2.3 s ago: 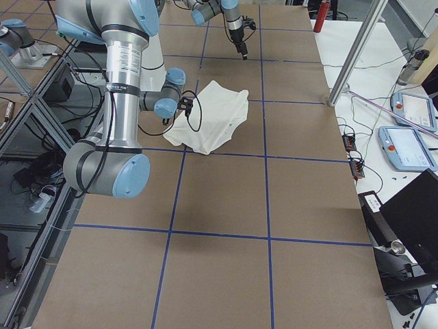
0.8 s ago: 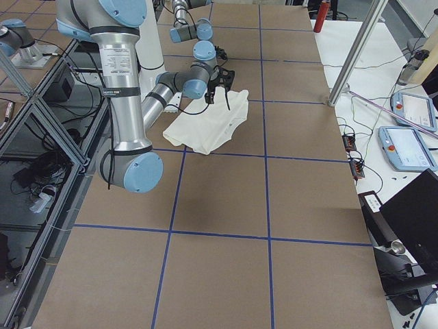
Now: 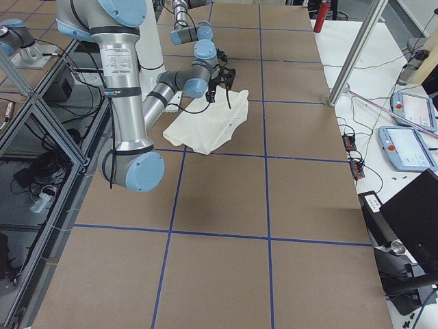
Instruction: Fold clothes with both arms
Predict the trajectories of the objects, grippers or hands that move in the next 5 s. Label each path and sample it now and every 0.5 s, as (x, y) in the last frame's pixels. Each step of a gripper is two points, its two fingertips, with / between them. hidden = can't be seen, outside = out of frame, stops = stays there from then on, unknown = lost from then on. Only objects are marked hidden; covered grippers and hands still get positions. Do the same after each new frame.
cream shirt: (209, 118) (215, 112) (224, 108) (236, 105) (248, 102) stops
robot's left gripper: (211, 85)/(212, 87) (224, 81)/(225, 81) (253, 80)/(253, 81) (276, 82)/(276, 82) (283, 86)/(284, 86) (285, 86)/(285, 86) (287, 82)/(290, 85) (284, 71)/(289, 77) (260, 49)/(263, 56) (237, 38)/(239, 44) (234, 39)/(236, 45)
robot's right gripper: (219, 86)/(213, 101) (219, 86)/(213, 102) (218, 86)/(213, 102) (218, 85)/(213, 101) (218, 85)/(213, 101) (219, 86)/(213, 101) (218, 86)/(213, 101) (220, 87)/(215, 102) (220, 88)/(217, 102) (221, 96)/(221, 107) (217, 102)/(217, 112)

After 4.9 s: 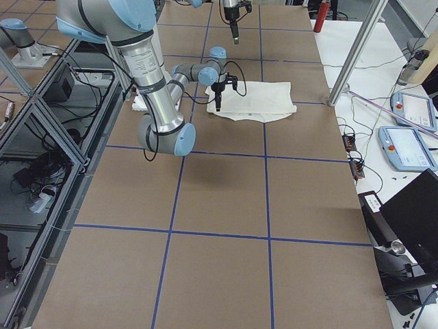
robot's left gripper: (234, 39)/(236, 45) (232, 41)/(233, 47) (230, 43)/(232, 49) (230, 43)/(231, 49) (229, 43)/(231, 49) (228, 44)/(230, 50) (226, 46)/(228, 53) stops
robot's right gripper: (218, 101)/(218, 111) (215, 105)/(216, 114) (214, 107)/(215, 115) (214, 105)/(215, 113) (213, 106)/(213, 115) (216, 110)/(216, 118) (217, 114)/(217, 122) (217, 110)/(218, 119) (220, 107)/(221, 116) (222, 108)/(224, 117) (223, 109)/(224, 118)

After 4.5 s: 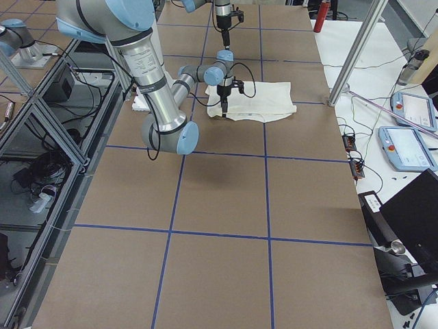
robot's right gripper: (222, 108)/(224, 117) (223, 109)/(224, 118) (224, 111)/(225, 119) (227, 118)/(228, 127) (231, 117)/(233, 126) (239, 99)/(243, 110) (246, 99)/(251, 109) (244, 103)/(247, 109) (242, 105)/(245, 110) (243, 108)/(244, 110) (247, 109)/(247, 109)

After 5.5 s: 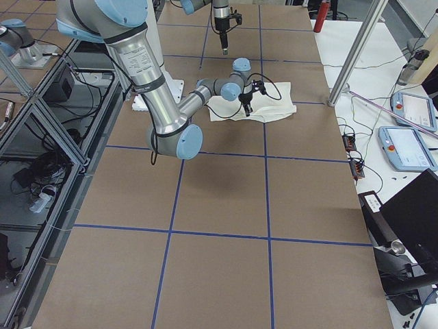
robot's left gripper: (223, 50)/(225, 56) (224, 51)/(225, 56) (223, 51)/(225, 57) (215, 64)/(219, 69) (215, 77)/(220, 83) (210, 81)/(214, 87) (209, 84)/(212, 89) (210, 87)/(210, 87) (209, 83)/(210, 84) (208, 80)/(208, 80) (208, 80)/(208, 80)
robot's right gripper: (247, 116)/(247, 116) (242, 120)/(242, 120) (245, 108)/(249, 117) (246, 94)/(250, 106) (243, 85)/(246, 98) (243, 84)/(245, 98) (243, 84)/(245, 98) (243, 85)/(245, 98) (238, 85)/(237, 98) (225, 90)/(219, 102) (214, 103)/(206, 114)

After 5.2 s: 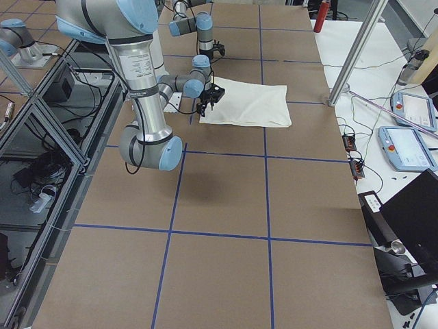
cream shirt: (245, 104) (245, 104) (245, 104) (245, 104) (245, 104) (245, 104) (246, 104) (242, 102) (234, 99) (226, 97) (228, 96)
robot's left gripper: (208, 80)/(208, 80) (208, 80)/(208, 80) (208, 80)/(208, 80) (208, 80)/(208, 80) (208, 80)/(208, 80) (208, 80)/(208, 80) (208, 80)/(208, 80) (208, 80)/(208, 80) (199, 74)/(199, 75) (183, 62)/(183, 62) (205, 60)/(205, 60)
robot's right gripper: (212, 106)/(204, 116) (209, 109)/(201, 119) (208, 109)/(200, 119) (209, 107)/(200, 116) (208, 109)/(200, 118) (207, 110)/(200, 118) (207, 111)/(204, 115) (208, 106)/(208, 106) (202, 95)/(202, 96) (188, 88)/(188, 88) (209, 89)/(209, 89)

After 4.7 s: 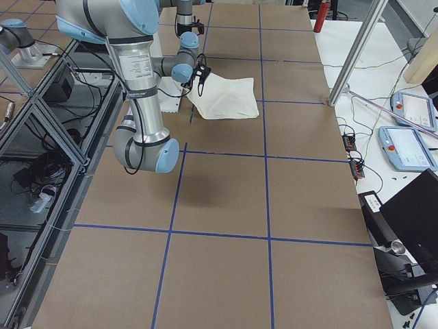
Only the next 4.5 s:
cream shirt: (224, 96) (230, 97) (238, 96) (242, 95) (244, 95) (244, 95) (244, 95) (242, 97) stops
robot's left gripper: (185, 61)/(185, 61) (217, 61)/(217, 61) (245, 69)/(245, 69) (260, 67)/(263, 71) (256, 61)/(259, 64) (241, 70)/(245, 71) (234, 77)/(238, 77) (222, 82)/(225, 83) (212, 84)/(214, 85) (213, 67)/(214, 69)
robot's right gripper: (190, 88)/(190, 89) (219, 89)/(219, 90) (249, 92)/(249, 93) (267, 98)/(264, 104) (277, 92)/(274, 105) (284, 92)/(282, 106) (286, 94)/(284, 108) (286, 95)/(285, 109) (287, 96)/(285, 110) (287, 99)/(286, 114)

